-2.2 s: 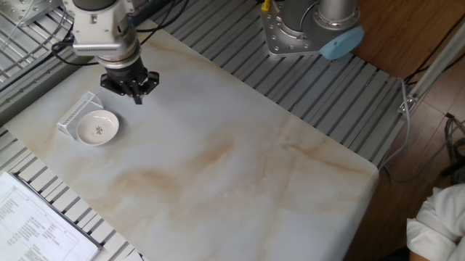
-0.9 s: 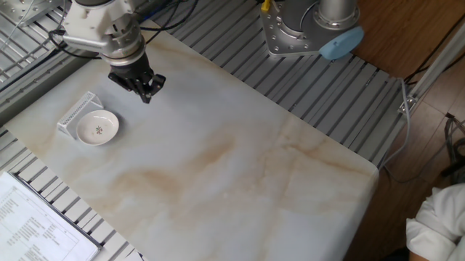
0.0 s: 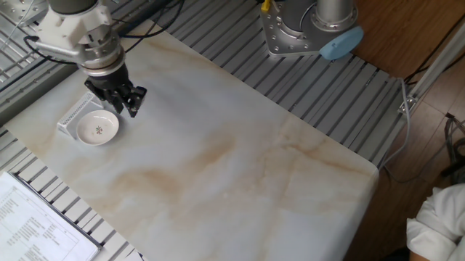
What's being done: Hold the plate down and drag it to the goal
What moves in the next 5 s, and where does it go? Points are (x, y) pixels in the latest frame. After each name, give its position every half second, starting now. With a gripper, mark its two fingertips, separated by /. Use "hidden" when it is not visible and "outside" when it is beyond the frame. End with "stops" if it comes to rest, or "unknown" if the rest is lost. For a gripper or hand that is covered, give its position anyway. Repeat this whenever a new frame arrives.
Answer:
gripper: (136, 116)/(122, 112) (126, 120)/(112, 115) (124, 122)/(108, 116) (119, 130)/(103, 124) (116, 136)/(104, 131) (117, 139)/(107, 136) (117, 141)/(109, 137) (115, 139)/(109, 137) (110, 135)/(107, 134) (107, 131)/(104, 130) (115, 134)/(102, 129)

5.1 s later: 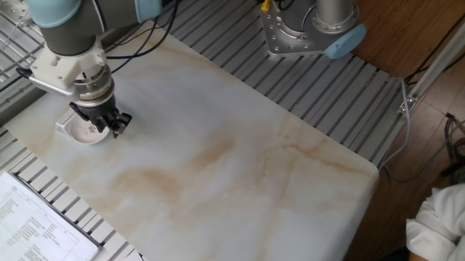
small white plate with floral print: (91, 127) (91, 127) (88, 124) (84, 122) (78, 120) (84, 123) (85, 122) (85, 122) (84, 122) (80, 121) (76, 120)
gripper: (117, 135)/(102, 130) (116, 138)/(103, 133) (110, 135)/(98, 131) (103, 131)/(93, 127) (97, 126)/(96, 126) (98, 123)/(98, 123) (103, 125)/(94, 122) (110, 130)/(95, 126) (105, 129)/(95, 126) (100, 129)/(93, 127) (98, 126)/(88, 123)

